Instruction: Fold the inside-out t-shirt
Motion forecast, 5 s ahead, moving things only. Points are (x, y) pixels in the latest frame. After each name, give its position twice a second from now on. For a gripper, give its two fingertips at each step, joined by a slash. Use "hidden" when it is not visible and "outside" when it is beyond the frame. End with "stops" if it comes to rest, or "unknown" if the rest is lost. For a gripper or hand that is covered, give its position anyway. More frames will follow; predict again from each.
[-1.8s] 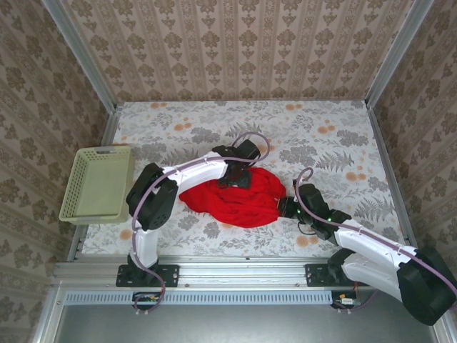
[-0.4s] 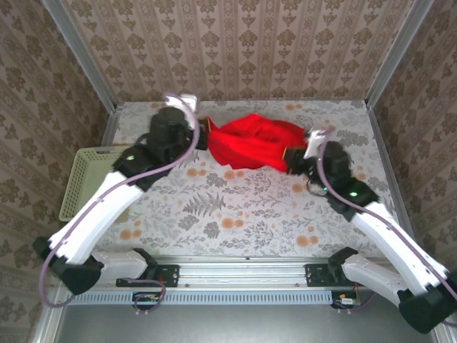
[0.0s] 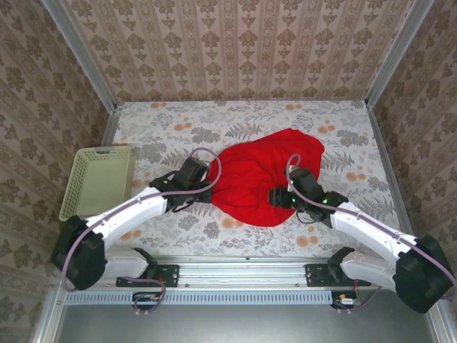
red t-shirt: (265, 175) (265, 175) (266, 170) (257, 147) (247, 184) (249, 184) (249, 183) (250, 170) (250, 130) (257, 140) (274, 117)
robot's left gripper: (208, 190)/(209, 190) (210, 189)/(210, 189) (200, 167)/(200, 167) (200, 106)/(201, 106) (203, 179)/(218, 183) (196, 193)/(220, 194) (205, 198)/(218, 197) (200, 167)/(200, 167) (182, 77)/(182, 77) (199, 92)/(199, 92) (200, 70)/(200, 70)
robot's right gripper: (271, 195)/(282, 195) (259, 181)/(274, 180) (270, 155)/(271, 155) (301, 127)/(302, 126) (272, 197)/(282, 196) (262, 183)/(280, 180) (266, 187)/(273, 186) (283, 163)/(284, 163) (316, 101)/(316, 101) (303, 104)/(304, 104) (323, 78)/(324, 78)

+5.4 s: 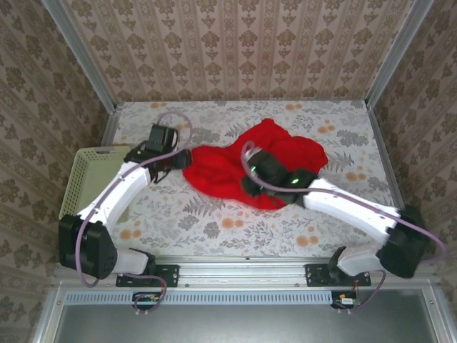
red t-shirt: (257, 164) (253, 174) (254, 173) (254, 171) stops
robot's left gripper: (175, 158)/(187, 157) (196, 191)/(216, 190) (223, 202)/(230, 201) (219, 189)/(220, 189) (208, 181)/(210, 181) (206, 183)/(209, 182) (198, 188)/(210, 186) (211, 201)/(220, 200) (213, 197)/(220, 196) (221, 207)/(227, 207) (218, 204)/(219, 204)
robot's right gripper: (245, 181)/(251, 178) (265, 179)/(281, 178) (263, 191)/(278, 191) (259, 188)/(273, 188) (255, 187)/(269, 185) (237, 192)/(243, 188) (237, 188)/(241, 186) (234, 194)/(241, 190) (234, 184)/(235, 183) (238, 175)/(238, 175) (259, 163)/(260, 163)

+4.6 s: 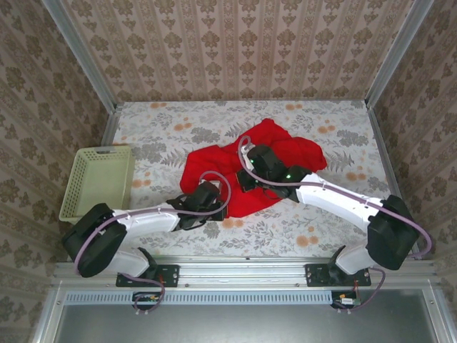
robot's left gripper: (222, 208)/(225, 208) (217, 204)/(218, 204) (212, 194)/(229, 198) (237, 190)/(244, 192) (238, 191)/(239, 191) (239, 190)/(240, 190) (231, 186)/(232, 186) (233, 197)/(242, 200) (240, 206)/(246, 208) (239, 218)/(248, 221) (236, 213)/(248, 220)
robot's right gripper: (239, 174)/(240, 174) (258, 163)/(259, 163) (246, 174)/(246, 174) (242, 172)/(243, 172) (249, 186)/(258, 183) (248, 194)/(257, 191) (254, 199)/(255, 199) (263, 211)/(264, 210) (260, 202)/(265, 201) (267, 198)/(267, 198) (270, 204)/(277, 202)

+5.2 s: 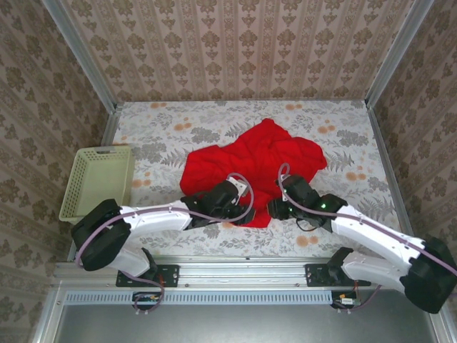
robot's left gripper: (239, 205)/(252, 211) (233, 204)/(245, 209) (230, 206)/(243, 210) (230, 207)/(242, 211) (229, 208)/(242, 212) (221, 203)/(236, 207) (218, 199)/(233, 200) (202, 197)/(219, 197) (199, 196)/(216, 196) stops
robot's right gripper: (270, 207)/(278, 206) (258, 214)/(264, 214) (260, 210)/(267, 209) (256, 200)/(264, 200) (257, 203)/(263, 202) (264, 203)/(265, 203) (283, 218)/(284, 218) (289, 215)/(295, 215) (281, 224)/(290, 223) (276, 222)/(282, 221) (277, 223)/(280, 223)

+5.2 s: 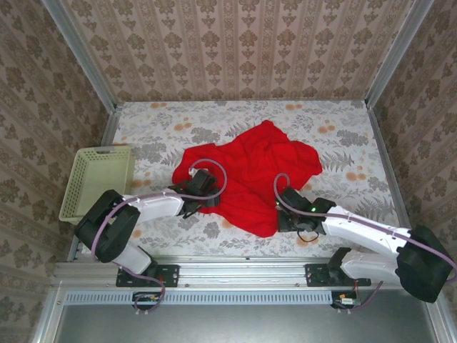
robot's left gripper: (198, 195)/(214, 195) (195, 194)/(212, 193) (207, 191)/(227, 196) (241, 199)/(257, 207) (247, 205)/(247, 206) (253, 205)/(253, 205) (261, 208)/(261, 208) (262, 210)/(262, 210) (258, 208)/(264, 211) (245, 205)/(258, 211) (242, 204)/(257, 210)
robot's right gripper: (284, 221)/(284, 221) (298, 213)/(299, 213) (276, 205)/(276, 205) (256, 188)/(256, 188) (267, 183)/(268, 184) (278, 198)/(282, 198) (283, 212)/(292, 214) (280, 210)/(290, 213) (291, 210)/(291, 210) (311, 206)/(311, 207) (314, 196)/(320, 199)

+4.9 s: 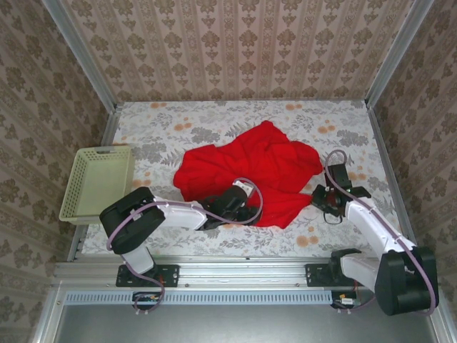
red t-shirt: (251, 177) (251, 176) (250, 175) (250, 175) (250, 175) (251, 175) (252, 176) (253, 175) (253, 170) (253, 165) (253, 162)
robot's left gripper: (243, 205)/(258, 212) (240, 202)/(256, 208) (241, 201)/(257, 208) (241, 201)/(257, 208) (239, 201)/(256, 207) (231, 194)/(250, 196) (221, 188)/(245, 191) (177, 189)/(202, 187) (173, 174)/(190, 171) (212, 198)/(219, 198) (215, 188)/(236, 188)
robot's right gripper: (315, 200)/(318, 202) (299, 211)/(303, 214) (283, 211)/(289, 214) (281, 213)/(288, 217) (286, 211)/(287, 212) (298, 219)/(298, 220) (301, 206)/(303, 207) (310, 203)/(324, 209) (259, 215)/(276, 214) (269, 169)/(284, 173) (277, 166)/(295, 169)

